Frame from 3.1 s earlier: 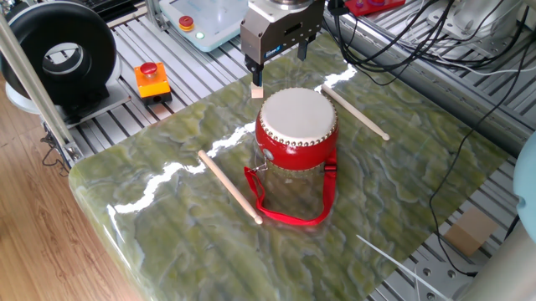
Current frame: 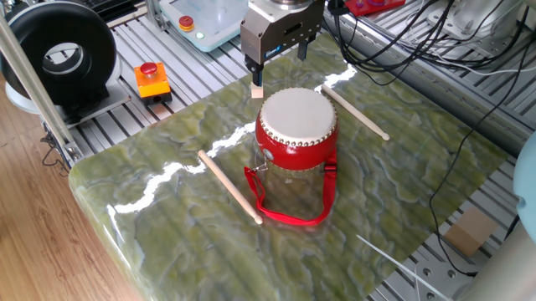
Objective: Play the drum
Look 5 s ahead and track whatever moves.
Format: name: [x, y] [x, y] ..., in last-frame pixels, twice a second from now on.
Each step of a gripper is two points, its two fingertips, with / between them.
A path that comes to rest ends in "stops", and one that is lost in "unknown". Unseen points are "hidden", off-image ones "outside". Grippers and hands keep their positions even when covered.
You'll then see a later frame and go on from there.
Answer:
gripper: [259, 81]/[302, 57] [259, 81]/[302, 57] [259, 81]/[302, 57] [274, 66]/[277, 65] [263, 59]/[266, 58] [263, 58]/[266, 57] [266, 60]/[269, 59] [268, 61]/[271, 60] [265, 63]/[268, 62] stops

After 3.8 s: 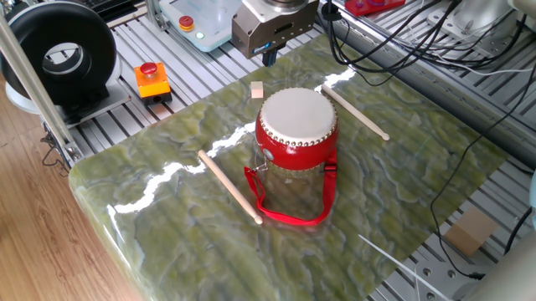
gripper: [267, 62]/[270, 60] [264, 63]/[267, 62] [263, 63]/[266, 62] [262, 63]/[265, 62] [261, 64]/[264, 62] [261, 64]/[264, 62] [267, 61]/[270, 60] [265, 65]/[268, 63] [270, 63]/[272, 62] [310, 59]/[312, 57] [329, 64]/[331, 62]

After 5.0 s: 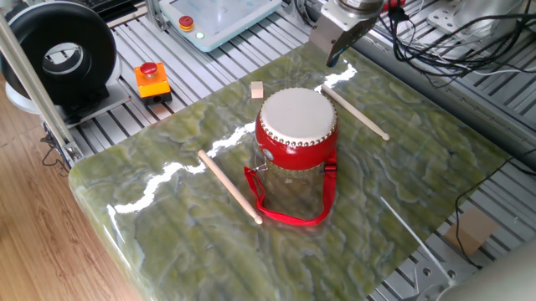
gripper: [329, 63]/[331, 61] [329, 67]/[331, 66] [339, 65]/[342, 64] [377, 52]/[379, 50] [368, 57]/[370, 55] [352, 74]/[354, 72] [354, 78]/[356, 77] [350, 77]/[352, 76] [352, 85]/[354, 83] [357, 92]/[359, 91] [356, 89]/[358, 88]

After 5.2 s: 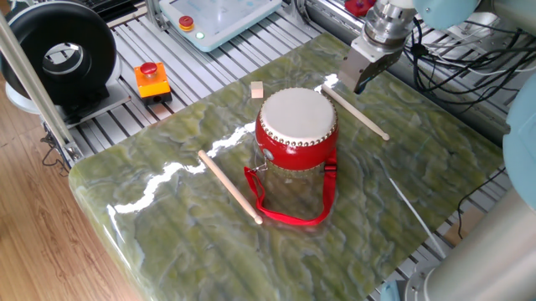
gripper: [356, 91]/[358, 89] [340, 96]/[342, 95] [346, 98]/[348, 97] [354, 101]/[356, 100] [357, 105]/[359, 104] [351, 107]/[353, 106] [355, 107]/[361, 104] [351, 112]/[363, 105] [351, 114]/[363, 107] [354, 115]/[360, 111] [355, 115]/[361, 112]

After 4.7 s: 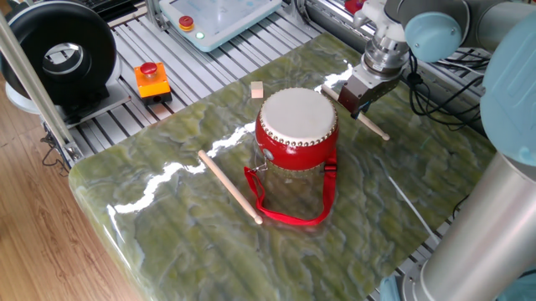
wooden drumstick: [355, 112] [355, 112] [355, 112] [355, 112] [354, 112] [353, 111] [353, 106] [350, 95] [343, 87] [335, 88] [327, 90]
gripper: [354, 115]/[361, 111] [355, 115]/[361, 112] [354, 116]/[360, 112] [352, 117]/[359, 113] [354, 116]/[356, 115] [354, 115]/[356, 114] [354, 112]/[356, 111] [351, 99]/[353, 98] [343, 90]/[346, 89] [336, 90]/[339, 89] [327, 92]/[330, 91]

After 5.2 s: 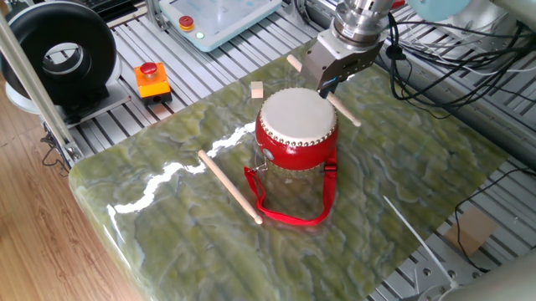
wooden drumstick: [324, 90] [330, 93] [333, 95] [331, 96] [328, 96] [325, 97] [327, 98] [331, 98] [332, 96] [327, 94] [320, 94]
gripper: [324, 94]/[327, 93] [330, 95]/[333, 94] [334, 98]/[337, 97] [330, 99]/[333, 98] [330, 101]/[333, 100] [327, 101]/[329, 99] [326, 100]/[328, 98] [332, 102]/[335, 100] [334, 101]/[337, 99] [328, 94]/[331, 93] [321, 94]/[323, 92]

